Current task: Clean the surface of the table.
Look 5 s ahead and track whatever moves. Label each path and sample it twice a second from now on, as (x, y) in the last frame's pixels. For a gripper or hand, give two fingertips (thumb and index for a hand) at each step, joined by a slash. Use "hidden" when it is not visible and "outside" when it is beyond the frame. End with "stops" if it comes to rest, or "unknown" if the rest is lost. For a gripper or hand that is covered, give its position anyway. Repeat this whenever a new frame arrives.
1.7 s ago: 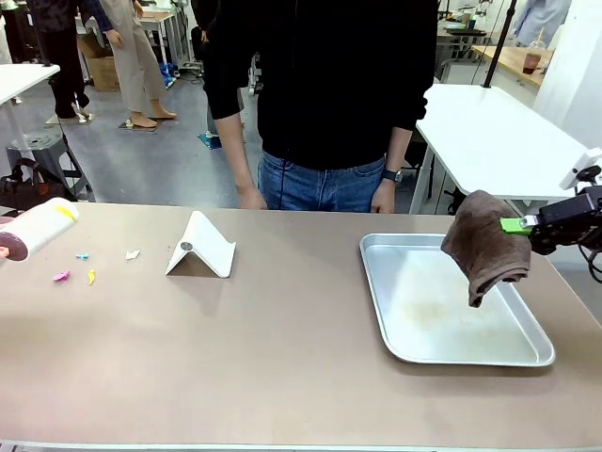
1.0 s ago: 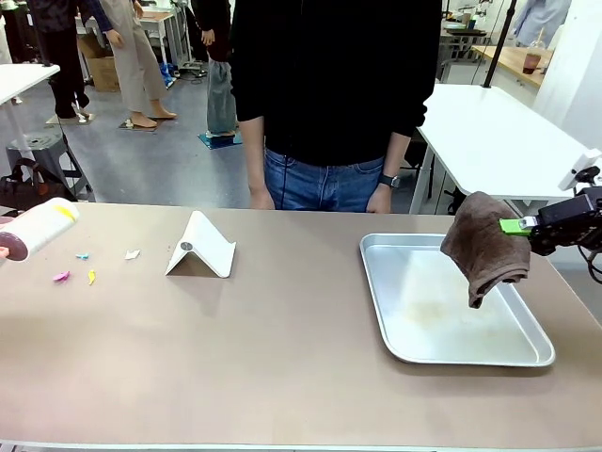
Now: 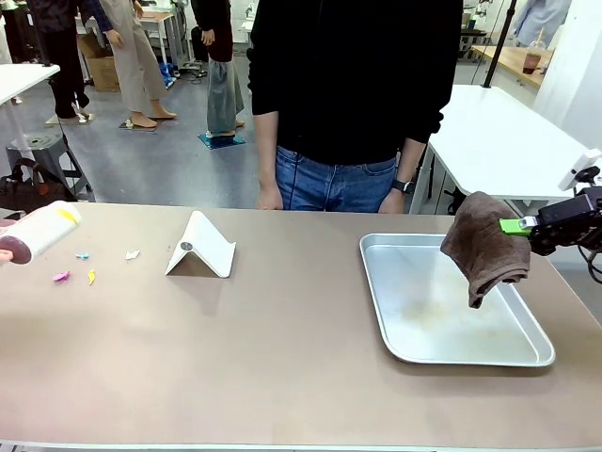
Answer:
pink lint roller with black handle: (28, 235) (25, 254) (28, 255) (32, 253) (33, 256) (38, 256) (51, 251) (79, 245) (94, 242) (103, 234) (56, 212)
pink paper scrap: (61, 277) (61, 277) (61, 277) hidden hidden hidden hidden (139, 252) (142, 253) (152, 249) (119, 232)
blue paper scrap: (82, 256) (82, 256) (82, 256) (82, 256) (82, 256) (83, 256) hidden (132, 234) (136, 234) (147, 227) (110, 204)
yellow paper scrap: (91, 277) (91, 277) (91, 277) (91, 277) (91, 277) (91, 277) (91, 278) (111, 264) (125, 256) (137, 248) (96, 229)
hand on the left: (281, 217)/(275, 231) (258, 217)/(252, 231) (244, 219)/(238, 233) (250, 220)/(244, 234) (258, 220)/(252, 234) (261, 220)/(256, 234) stops
hand on the right: (379, 219)/(383, 232) (358, 219)/(362, 232) (348, 220)/(353, 233) (354, 221)/(359, 235) (363, 223)/(367, 236) (367, 224)/(371, 237) stops
robot's left gripper: outside outside outside outside outside (2, 238)/outside (24, 237)/(18, 244) (63, 230)/(58, 237) (74, 227)/(69, 234) (82, 220)/(78, 228) (29, 199)/(26, 208)

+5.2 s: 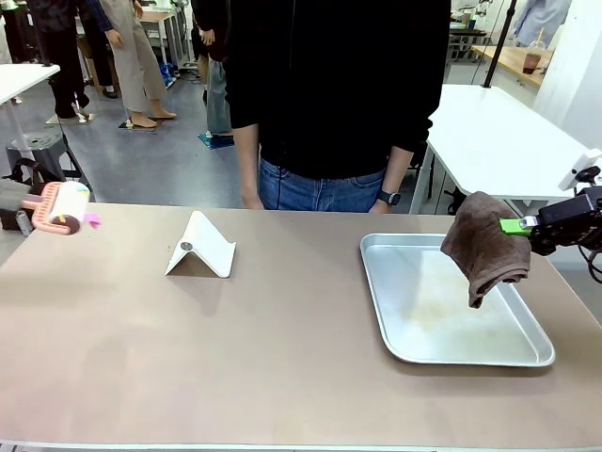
pink lint roller with black handle: (38, 204) (27, 217) (15, 229) (13, 232) (12, 234) (12, 234) (12, 234) (12, 234) (21, 222) (63, 194) (115, 192)
brown towel: (486, 245) (486, 245) (486, 245) (486, 245) (486, 245) (486, 245) (486, 245) (486, 245) (490, 244) (427, 240) (343, 230)
pink paper scrap: (92, 219) (70, 231) (47, 243) (41, 246) (40, 248) (40, 248) (40, 248) (40, 248) (59, 237) (123, 220) (180, 227)
blue paper scrap: (85, 192) (62, 201) (39, 210) (34, 213) (33, 215) (33, 215) (33, 215) (33, 215) (57, 202) (122, 182) (182, 186)
yellow paper scrap: (63, 218) (35, 230) (7, 242) (1, 246) (1, 248) (1, 248) (1, 248) (1, 248) (14, 237) (81, 216) (148, 218)
robot's left gripper: outside outside outside outside outside outside outside outside outside (16, 162)/(17, 175) (86, 167)/(85, 178)
robot's right gripper: (498, 231)/(500, 228) (498, 231)/(500, 228) (498, 231)/(500, 228) (498, 231)/(500, 228) (498, 231)/(500, 228) (498, 231)/(500, 228) (498, 231)/(500, 228) (498, 231)/(500, 228) (501, 231)/(503, 228) (426, 222)/(427, 220) (348, 217)/(348, 215)

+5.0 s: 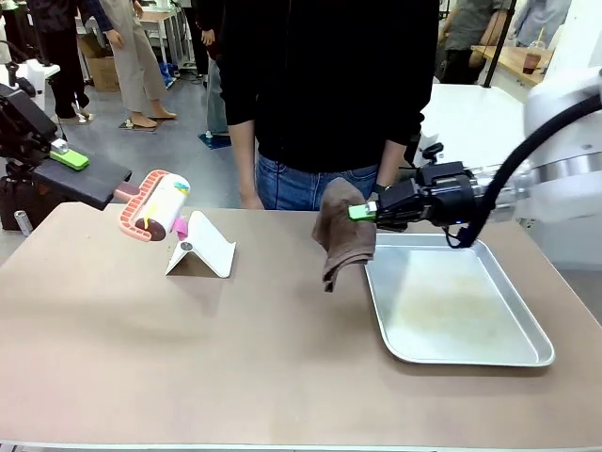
pink lint roller with black handle: (115, 192) (118, 192) (173, 196) (188, 215) (194, 227) (195, 227) (197, 230) (199, 238) stops
brown towel: (343, 230) (339, 232) (322, 250) (310, 260) (306, 262) (305, 263) (305, 268) (307, 274) (309, 276) stops
pink paper scrap: (180, 227) (182, 225) (229, 230) (236, 246) (235, 257) (234, 256) (235, 259) (237, 268) stops
blue paper scrap: (182, 186) (183, 186) (226, 192) (234, 212) (234, 226) (232, 226) (232, 229) (235, 236) stops
yellow paper scrap: (148, 218) (150, 217) (208, 221) (219, 237) (221, 248) (222, 247) (225, 250) (226, 258) stops
robot's left gripper: (86, 167)/(85, 178) (91, 167)/(90, 178) (152, 177)/(148, 185) (169, 196)/(164, 203) (177, 207)/(171, 213) (178, 205)/(171, 210) (183, 209)/(177, 214) (185, 217)/(178, 222) (186, 218)/(179, 224) (189, 216)/(181, 221) (191, 217)/(184, 222)
robot's right gripper: (348, 217)/(348, 215) (342, 220)/(342, 218) (322, 239)/(321, 237) (304, 248)/(303, 246) (304, 248)/(303, 247) (304, 250)/(303, 249) (304, 251)/(303, 249) (305, 261)/(304, 259) (309, 262)/(307, 261) stops

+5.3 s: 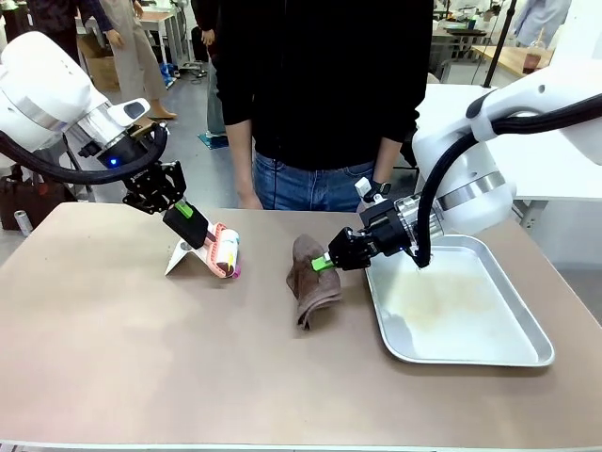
brown towel: (313, 280) (319, 286) (323, 287) (326, 288) (330, 289) (331, 286) stops
hand on the left: (262, 218)/(256, 232) (262, 218)/(257, 233) (264, 218)/(259, 233) (267, 218)/(261, 233) (270, 218)/(264, 232) (273, 218)/(268, 232) (277, 218)/(271, 232) (276, 218)/(271, 232) (271, 218)/(266, 233) stops
hand on the right: (357, 219)/(362, 233) (358, 220)/(363, 234) outside outside outside outside outside (371, 219)/(375, 233) stops
robot's left gripper: (191, 218)/(184, 222) (191, 218)/(183, 222) (191, 218)/(183, 222) (194, 211)/(173, 224) (193, 209)/(166, 226) (186, 186)/(156, 209) (162, 152)/(137, 181) (95, 134)/(86, 180) (33, 147)/(42, 201) outside/(11, 207) outside/(12, 207)
robot's right gripper: (315, 270)/(314, 269) (327, 278)/(325, 277) (334, 283)/(325, 281) (346, 282)/(319, 276) (347, 282)/(319, 275) (345, 263)/(315, 257) (353, 225)/(326, 217) (391, 218)/(382, 190) (446, 208)/(458, 167) (481, 202)/(510, 152) (481, 205)/(511, 155)

